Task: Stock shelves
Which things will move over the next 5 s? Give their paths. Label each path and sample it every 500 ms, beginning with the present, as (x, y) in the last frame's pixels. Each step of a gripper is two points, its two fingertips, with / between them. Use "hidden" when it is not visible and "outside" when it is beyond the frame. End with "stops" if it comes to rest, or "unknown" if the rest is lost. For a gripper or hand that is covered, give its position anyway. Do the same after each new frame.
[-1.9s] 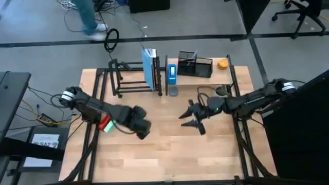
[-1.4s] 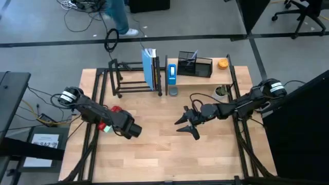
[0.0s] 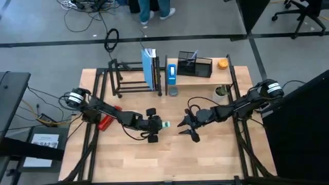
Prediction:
mint green box: (162, 125) (162, 126) (162, 128) (161, 129) (183, 111) (189, 98) (185, 92) stops
left gripper: (164, 122)/(164, 127) (162, 124)/(164, 129) (159, 127)/(164, 131) (156, 129)/(164, 133) (158, 131)/(163, 138) (159, 133)/(164, 141) (161, 133)/(165, 141) (159, 133)/(163, 141) (145, 127)/(149, 135) (121, 114)/(124, 123) (109, 113)/(116, 119)
right gripper: (177, 126)/(178, 134) (173, 127)/(173, 133) (169, 127)/(169, 133) (164, 127)/(164, 132) (184, 113)/(187, 112) (188, 101)/(193, 99) (183, 94)/(188, 93) (184, 98)/(191, 96) (183, 112)/(187, 113) (171, 128)/(169, 136) (167, 138)/(167, 146)

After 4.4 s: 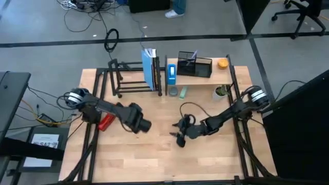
red stapler: (109, 118) (109, 118) (118, 121) (140, 127) (163, 134) (166, 141) (166, 141) (166, 141) (178, 137) (192, 125) (196, 107)
left gripper: (124, 114)/(126, 124) (107, 113)/(116, 120) (118, 116)/(122, 121) (139, 123)/(143, 128) (162, 131)/(164, 137) (164, 137)/(164, 145) (162, 134)/(164, 144) (161, 131)/(165, 140) (158, 129)/(164, 137) (157, 127)/(162, 136) (158, 126)/(163, 135)
right gripper: (172, 125)/(169, 133) (167, 138)/(167, 146) (167, 139)/(167, 147) (173, 138)/(173, 147) (184, 136)/(184, 145) (185, 137)/(186, 147) (178, 135)/(179, 148) (172, 137)/(173, 146) (180, 134)/(180, 140) (193, 123)/(193, 127) (195, 105)/(199, 107)

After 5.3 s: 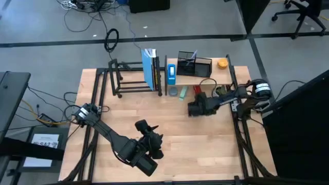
blue tape dispenser: (172, 74) (172, 74) (172, 74) (172, 74) (172, 74) (172, 74) (172, 74) (172, 74) (173, 74) (178, 85) (186, 106)
left gripper: (159, 125)/(163, 134) (159, 125)/(164, 134) (159, 123)/(164, 131) (154, 112)/(162, 117) (150, 98)/(159, 100) (147, 105)/(155, 109) (144, 113)/(151, 118) (144, 114)/(150, 120) (144, 114)/(151, 120) (144, 115)/(151, 121) (146, 116)/(152, 122)
right gripper: (196, 95)/(203, 94) (193, 93)/(203, 92) (198, 101)/(206, 97) (191, 119)/(195, 121) (181, 139)/(179, 149) (176, 113)/(179, 116) (170, 87)/(179, 83) (169, 79)/(177, 76) (169, 77)/(177, 75) (176, 87)/(181, 87) (187, 105)/(189, 109)

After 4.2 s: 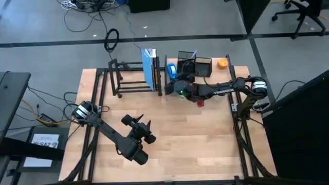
blue tape dispenser: (173, 73) (182, 94) (190, 115) (202, 128) (216, 131) (227, 133) stops
left gripper: (144, 114)/(151, 120) (145, 115)/(152, 121) (146, 117)/(153, 123) (150, 118)/(157, 124) (158, 118)/(165, 124) (163, 118)/(171, 124) (164, 119)/(171, 126) (164, 121)/(171, 128) stops
right gripper: (170, 77)/(177, 75) (181, 95)/(184, 97) (192, 113)/(192, 119) (204, 124)/(203, 133) (218, 126)/(216, 136) (224, 123)/(222, 133) (210, 94)/(209, 104) (215, 55)/(216, 64) (216, 57)/(219, 65) (216, 58)/(222, 67) (219, 59)/(223, 68)

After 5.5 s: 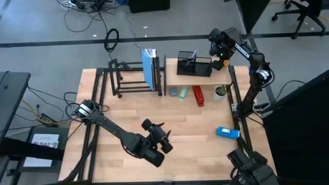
round orange container: (224, 62) (220, 55) (206, 107) hidden hidden hidden (229, 158) stops
lavender pen: (192, 59) (192, 59) (192, 59) (192, 59) (192, 59) (192, 59) (192, 59) (192, 59) (192, 59) (191, 59) (193, 50)
right gripper: (221, 58)/(225, 66) (216, 50)/(221, 59) (205, 102)/(206, 112) (221, 146)/(224, 155) (214, 123)/(216, 132) (208, 99)/(208, 108) (201, 75)/(199, 85) (194, 55)/(196, 63) (193, 51)/(197, 57) (194, 52)/(196, 54) (198, 42)/(199, 44)

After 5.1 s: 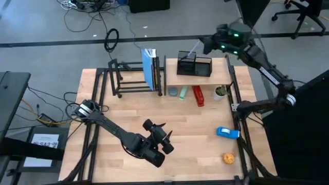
lavender pen: (194, 48) (202, 89) (211, 115) (213, 121) (215, 118) stops
left gripper: (167, 123)/(173, 130) (167, 123)/(173, 130) (167, 123)/(173, 130) (167, 123)/(174, 131) (167, 123)/(174, 131) (175, 119)/(180, 127) (176, 119)/(181, 127) (174, 120)/(179, 128) (171, 120)/(175, 129) (167, 120)/(172, 129) (164, 121)/(169, 129)
right gripper: (198, 39)/(199, 42) (201, 79)/(203, 81) (207, 111)/(206, 114) (208, 118)/(207, 122) (202, 103)/(201, 109) (196, 61)/(197, 68) (198, 59)/(199, 67) (201, 69)/(202, 76) (198, 77)/(201, 81) (196, 85)/(200, 85) (193, 92)/(200, 90)

